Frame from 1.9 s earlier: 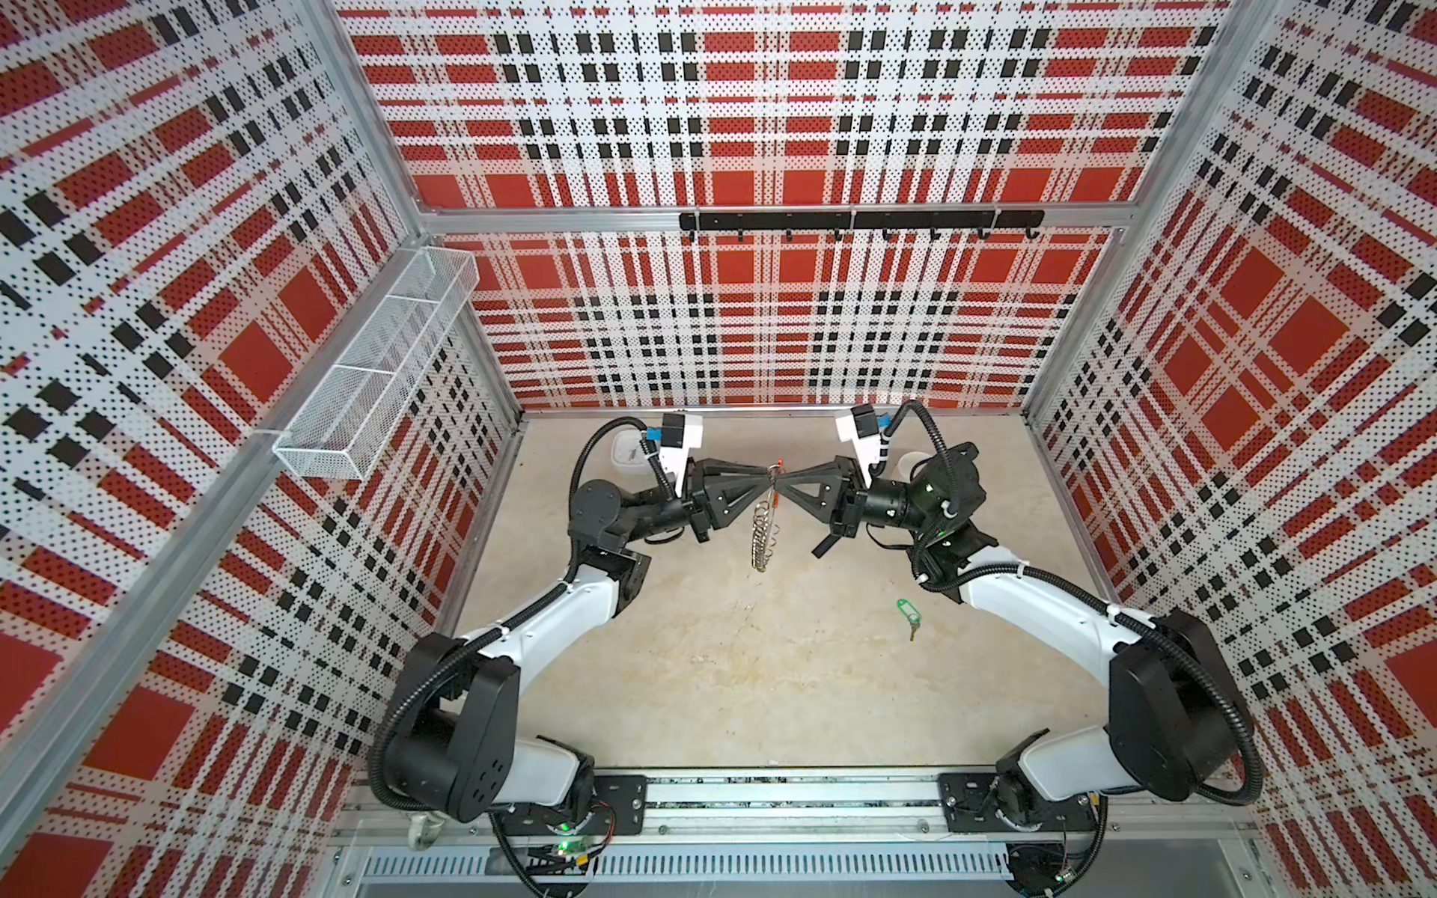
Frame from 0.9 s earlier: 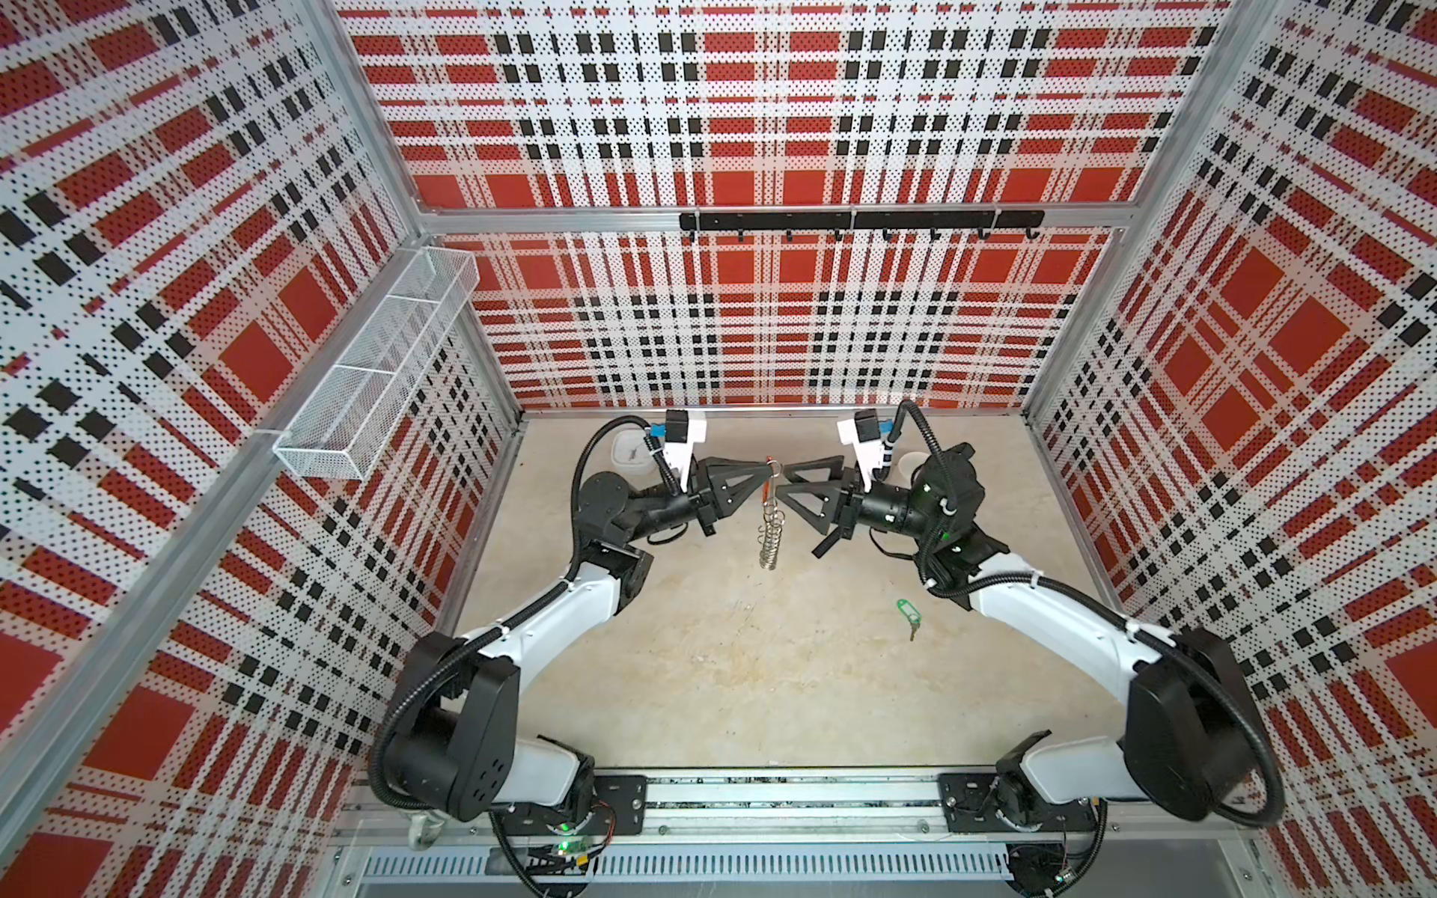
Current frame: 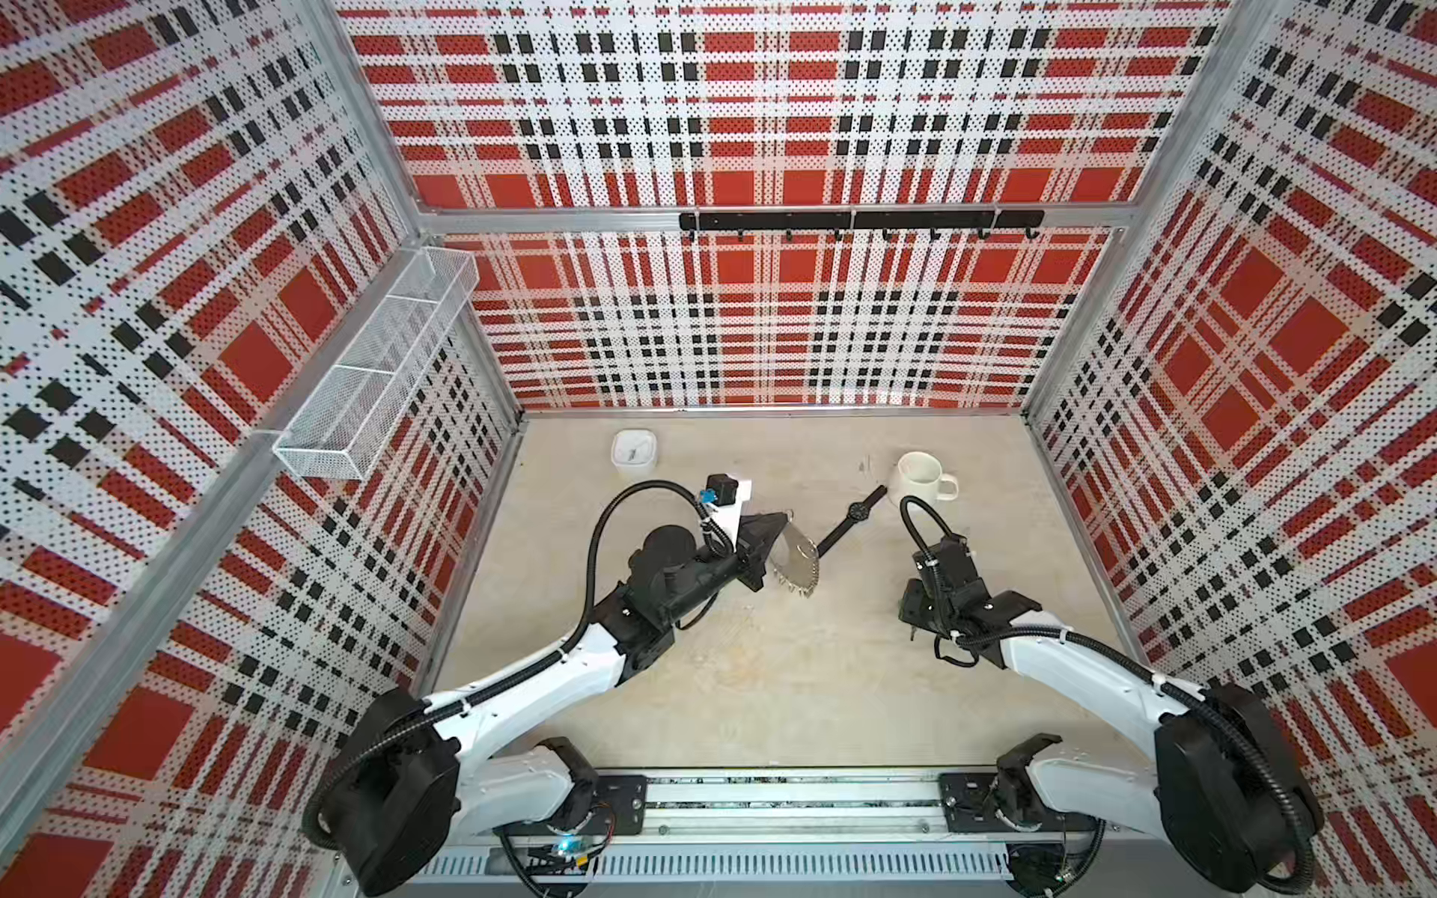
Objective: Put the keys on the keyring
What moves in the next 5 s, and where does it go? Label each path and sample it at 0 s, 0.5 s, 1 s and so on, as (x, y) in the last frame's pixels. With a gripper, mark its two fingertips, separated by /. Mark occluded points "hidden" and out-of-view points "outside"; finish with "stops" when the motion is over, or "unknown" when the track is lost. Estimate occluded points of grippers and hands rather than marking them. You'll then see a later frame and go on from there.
green-tagged key: (909, 617) hidden (896, 608) (894, 604) (894, 607) (891, 605) (889, 601) (887, 600) (887, 599) stops
robot's right gripper: (907, 598)/(928, 606) (903, 612)/(922, 620) (909, 605)/(913, 607) (893, 579)/(906, 581) (898, 611)/(921, 614) (907, 615)/(909, 615) (903, 607)/(905, 608) (894, 609)/(911, 610) (895, 604)/(914, 605) (892, 602)/(911, 602) (893, 598)/(897, 599)

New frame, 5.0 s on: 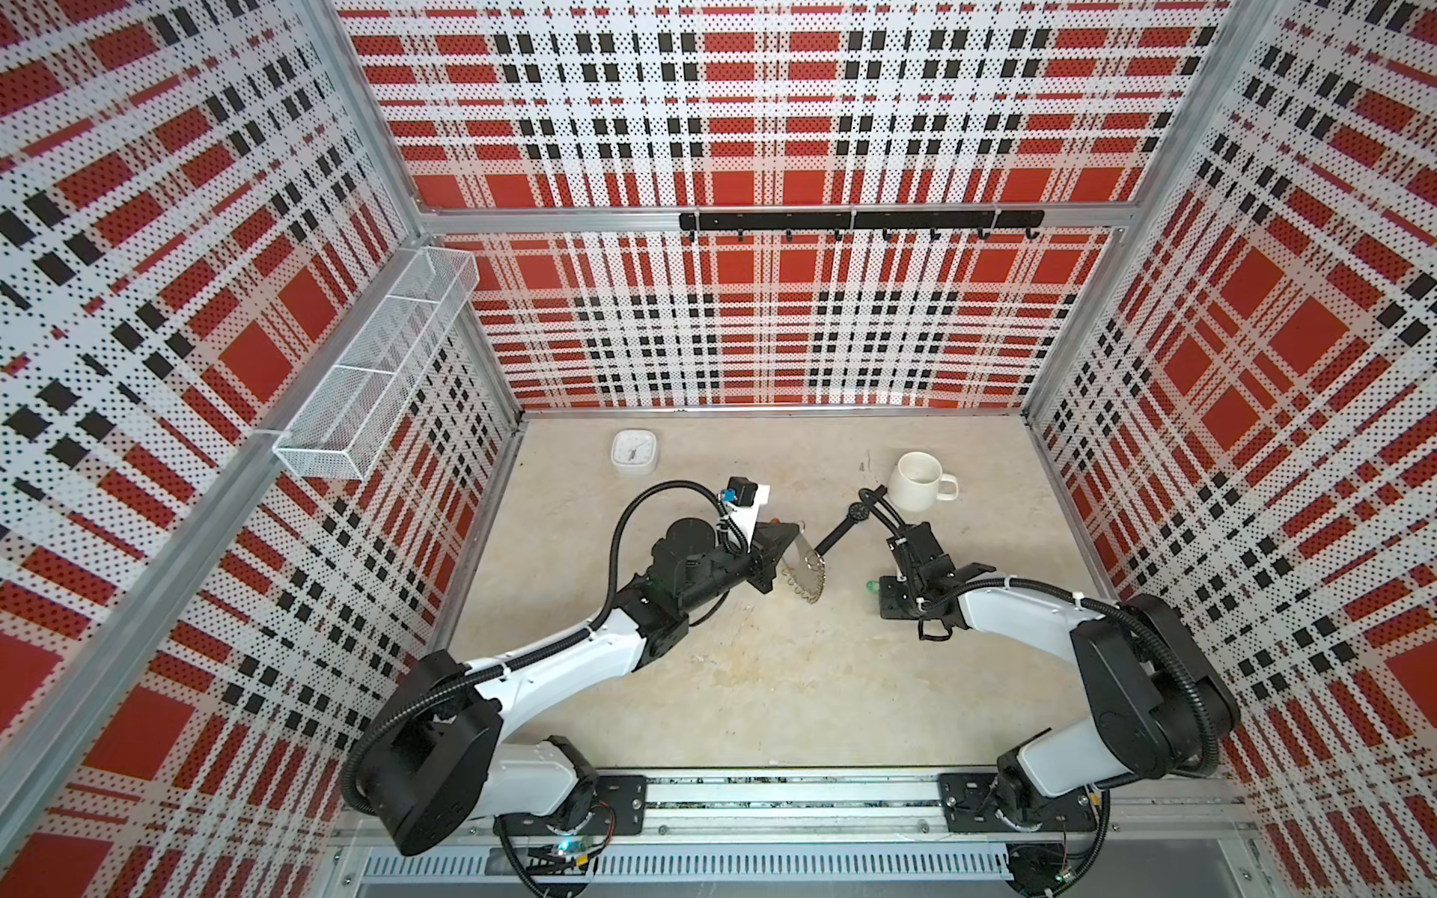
robot's right gripper: (893, 598)/(897, 599) (885, 598)/(896, 599) (886, 593)/(902, 594) (887, 593)/(902, 591) (881, 600)/(896, 596) (884, 597)/(893, 595) (889, 594)/(890, 593) (852, 553)/(853, 552) (821, 565)/(822, 565) (820, 543)/(821, 543) (815, 525)/(815, 525)

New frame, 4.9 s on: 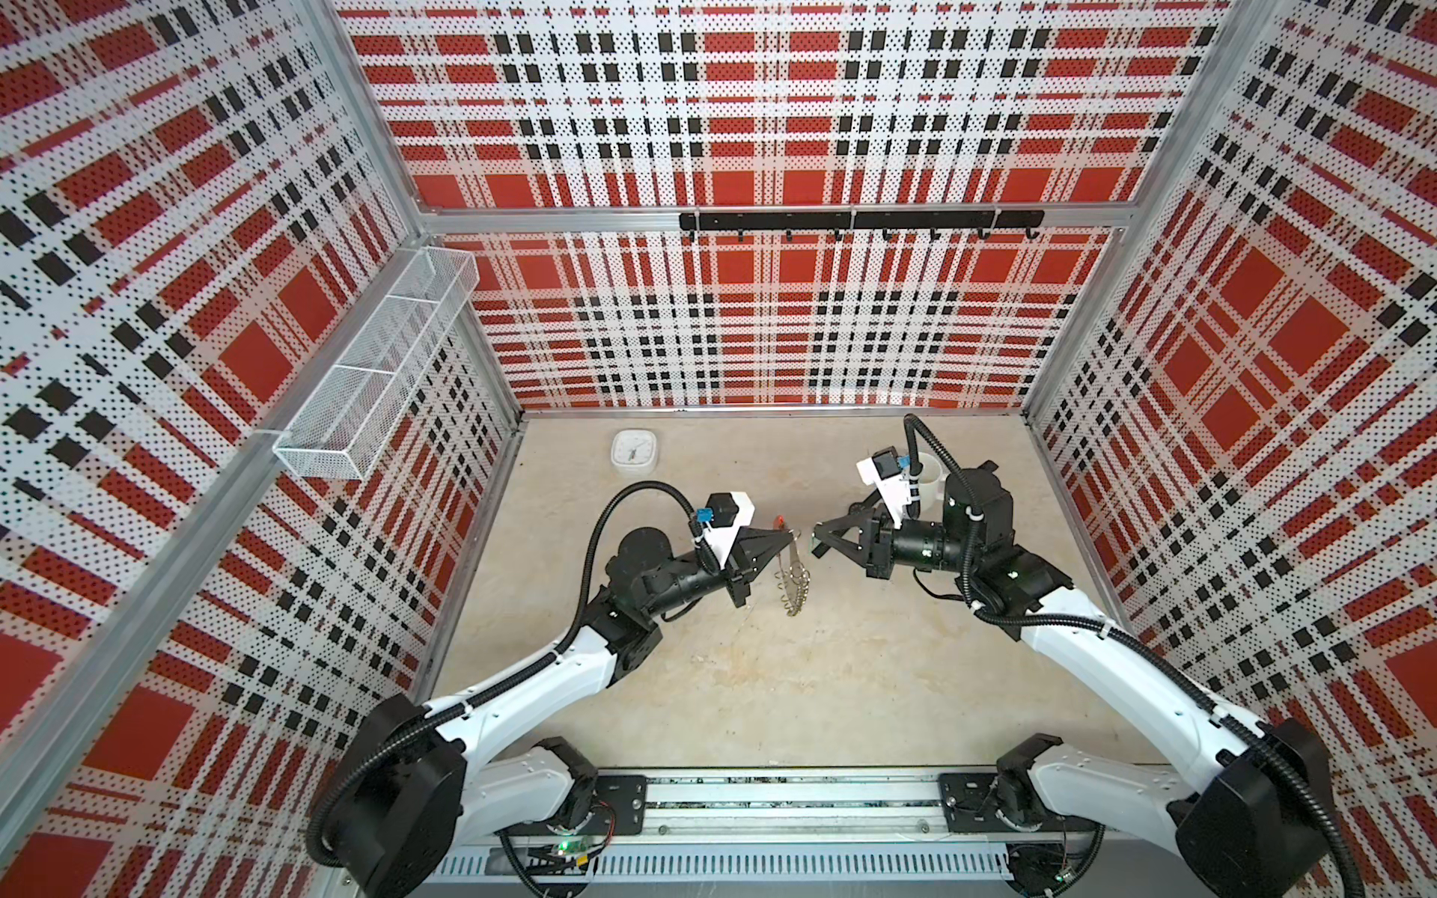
metal keyring holder with small rings: (790, 570) (795, 548) (793, 550) (793, 548) (793, 530) (790, 537) (790, 523) (787, 539) (790, 537) (788, 529) (790, 521)
red-tagged key: (779, 525) (786, 503) (788, 503) (775, 501) (768, 487) (795, 487) (793, 478) (787, 489) (791, 487) (785, 476) (771, 471)
robot's left gripper: (789, 535)/(789, 535) (795, 513)/(795, 513) (793, 510)/(793, 510) (792, 509)/(792, 509) (790, 491)/(790, 491) (795, 491)/(795, 491) (794, 489)/(794, 490) (789, 496)/(789, 496) (793, 496)/(793, 497) (786, 486)/(786, 486) (789, 479)/(789, 479)
robot's right gripper: (816, 532)/(817, 531) (809, 516)/(810, 516) (801, 506)/(801, 505) (812, 505)/(812, 504) (815, 502)/(815, 501) (801, 492)/(802, 491) (799, 486)/(800, 486) (799, 495)/(799, 494) (800, 503)/(800, 503) (823, 497)/(842, 485) (808, 475)/(819, 458)

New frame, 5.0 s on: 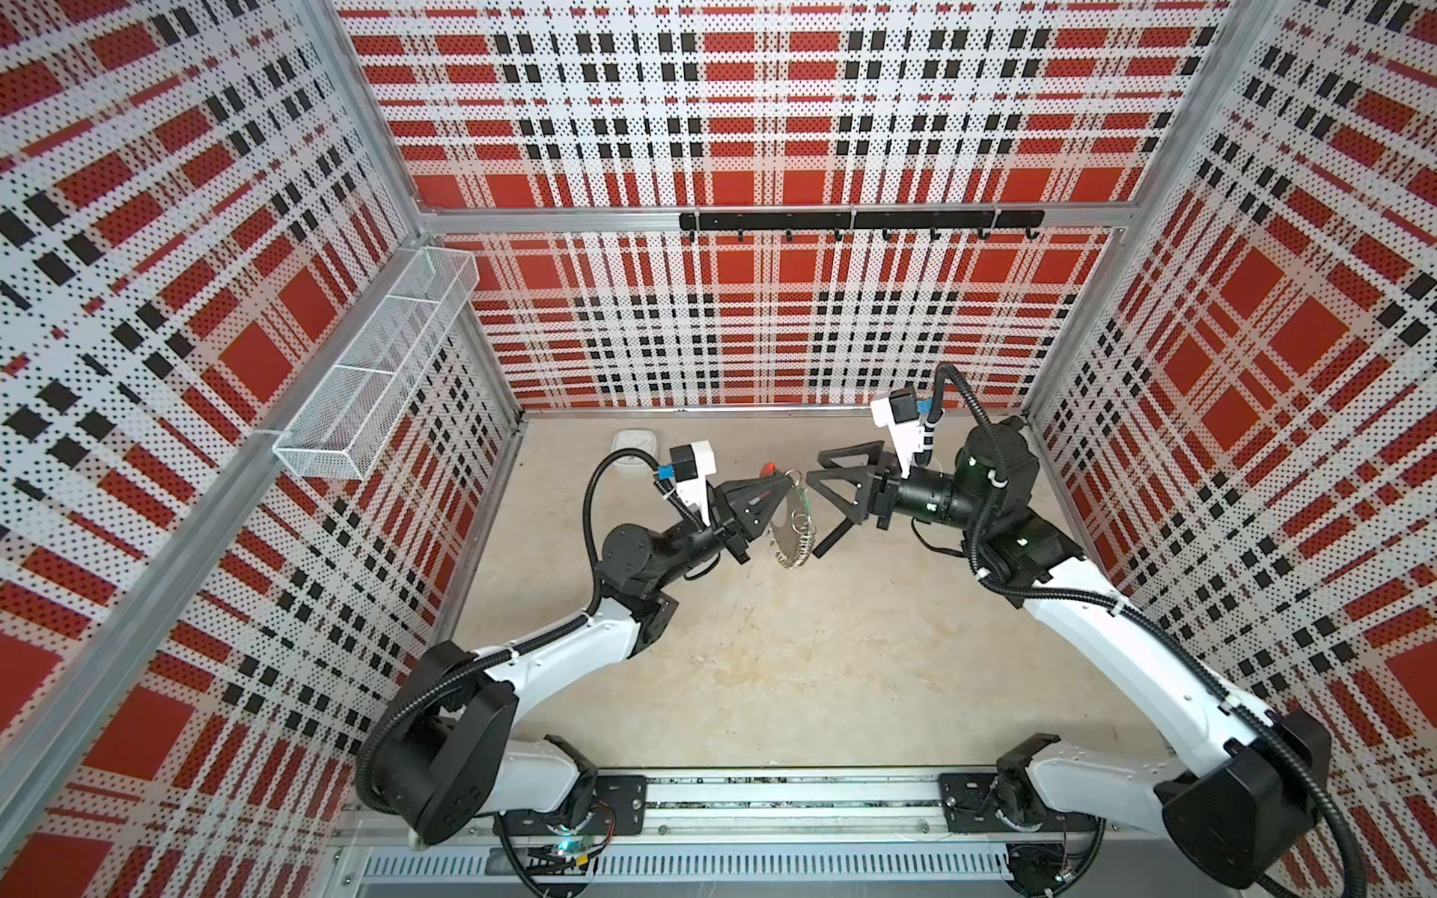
red-tagged key: (770, 471) (786, 469) (786, 463) (786, 466) (791, 490) (799, 514) (793, 500) (796, 493) (803, 518) (799, 525) hidden
robot's right gripper: (810, 476)/(821, 458) (797, 472)/(801, 460) (788, 473)/(789, 468) (788, 471)/(789, 470) (794, 491)/(795, 489) (794, 496)/(795, 495) (794, 498)/(795, 496) (793, 500)/(794, 499) (794, 502)/(795, 501) (787, 504)/(794, 493) (808, 481)/(812, 468)

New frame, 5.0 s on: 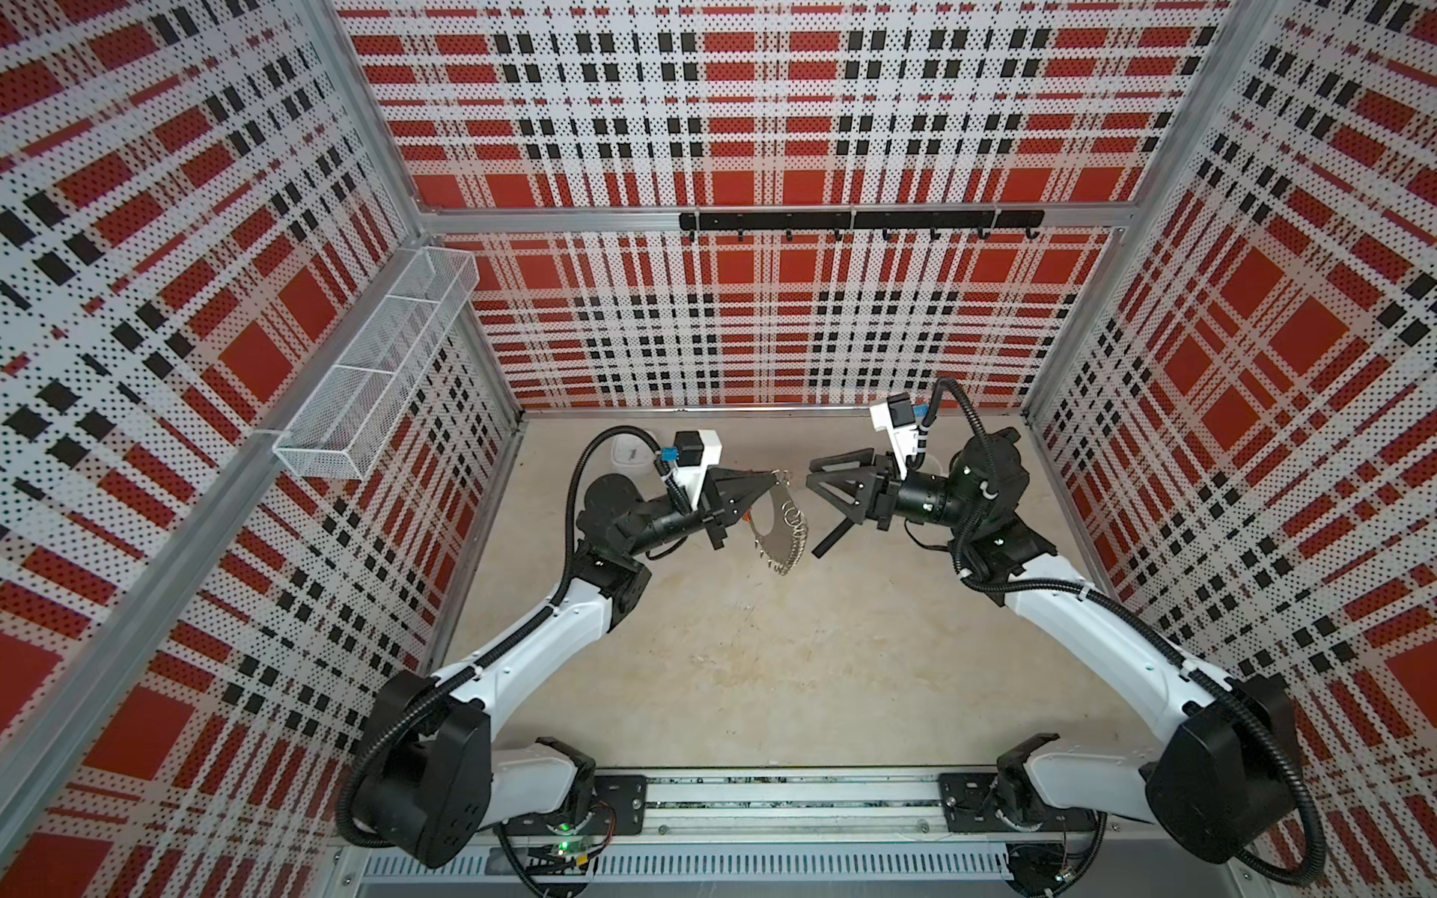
red-tagged key: hidden (793, 467) (761, 467) (772, 462) (781, 460) (768, 465) (793, 480) (786, 469) (795, 469) (787, 482) (799, 496)
green-tagged key: hidden (788, 485) hidden (786, 489) (786, 489) (793, 498) (790, 501) (795, 498) (795, 500) (794, 500) (793, 515)

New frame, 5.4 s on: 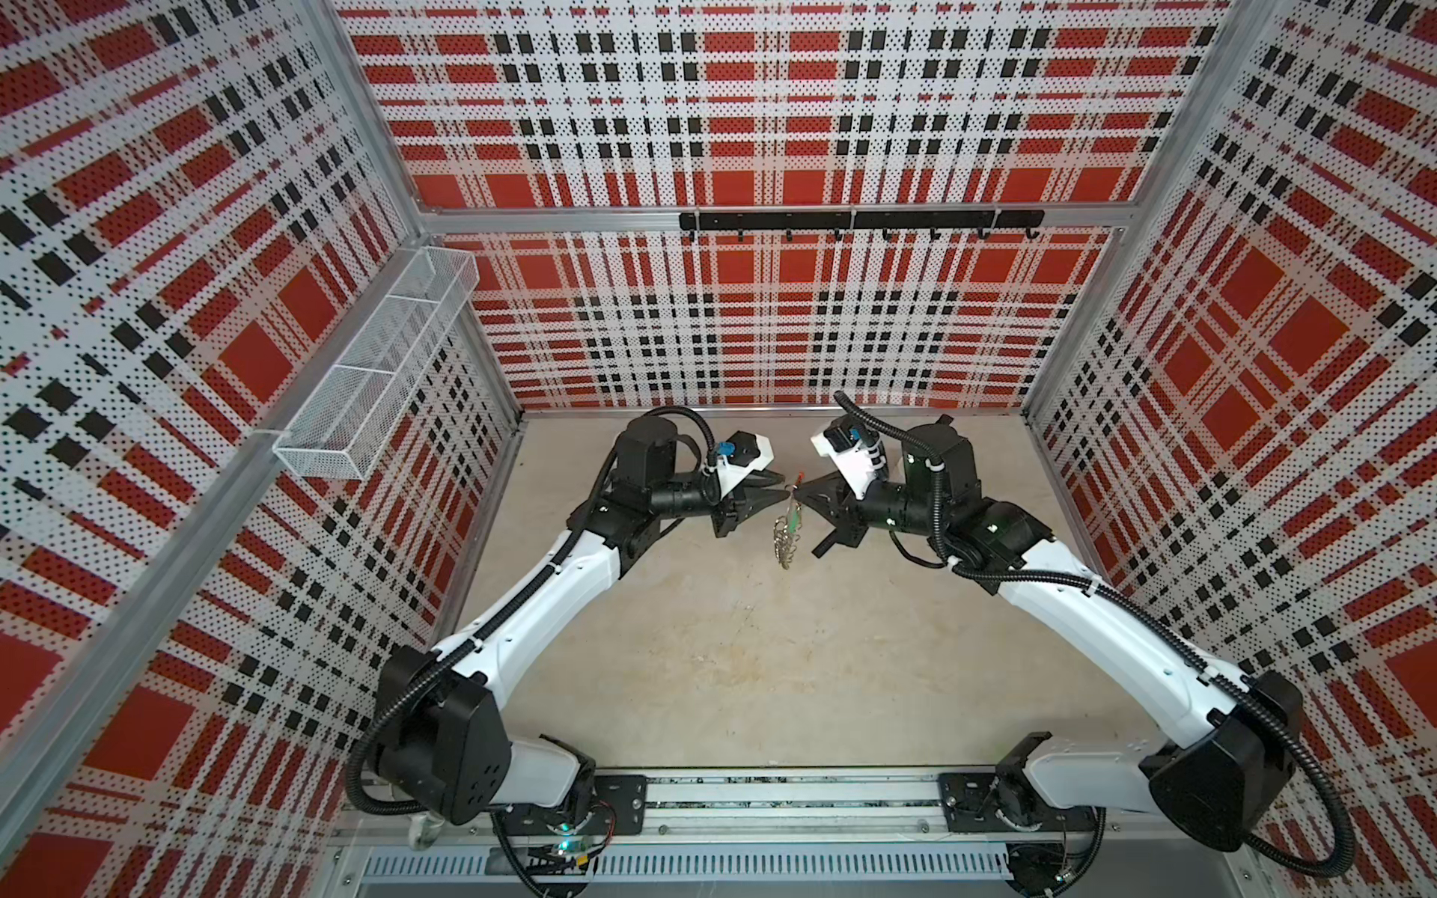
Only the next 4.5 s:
red-tagged key: (797, 487) (780, 508) (762, 528) (773, 485) (793, 483) (794, 478) (794, 471) (797, 465) (799, 474) (780, 470)
robot's right gripper: (795, 493)/(796, 492) (796, 495)/(796, 493) (786, 505)/(804, 485) (812, 483)/(814, 475) (805, 480)/(806, 471) (802, 483)/(805, 474) (802, 482)/(803, 480) (795, 484)/(797, 481) (811, 485)/(820, 471) (797, 478)/(801, 469)

